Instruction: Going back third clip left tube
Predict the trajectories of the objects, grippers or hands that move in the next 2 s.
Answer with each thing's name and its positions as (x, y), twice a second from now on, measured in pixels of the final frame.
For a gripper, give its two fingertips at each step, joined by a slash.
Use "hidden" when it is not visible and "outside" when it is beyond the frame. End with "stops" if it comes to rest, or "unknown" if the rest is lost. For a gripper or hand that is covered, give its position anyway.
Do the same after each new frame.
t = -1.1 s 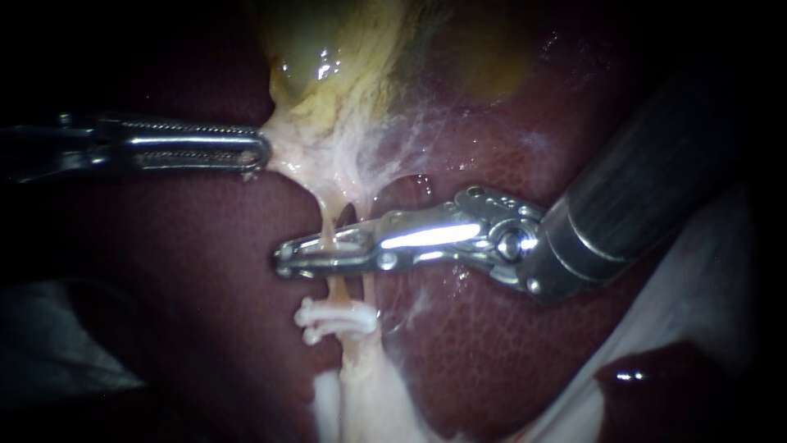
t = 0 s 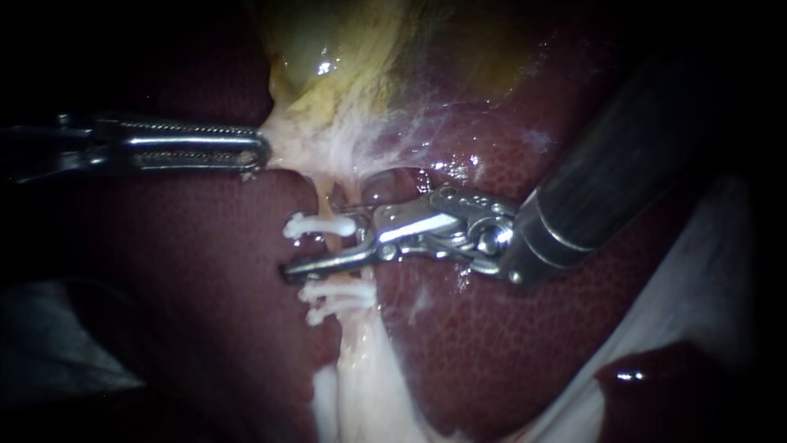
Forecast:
right gripper: (299, 224)/(282, 271) (332, 224)/(320, 287) (420, 216)/(421, 290) (461, 218)/(465, 296) (471, 217)/(476, 295)

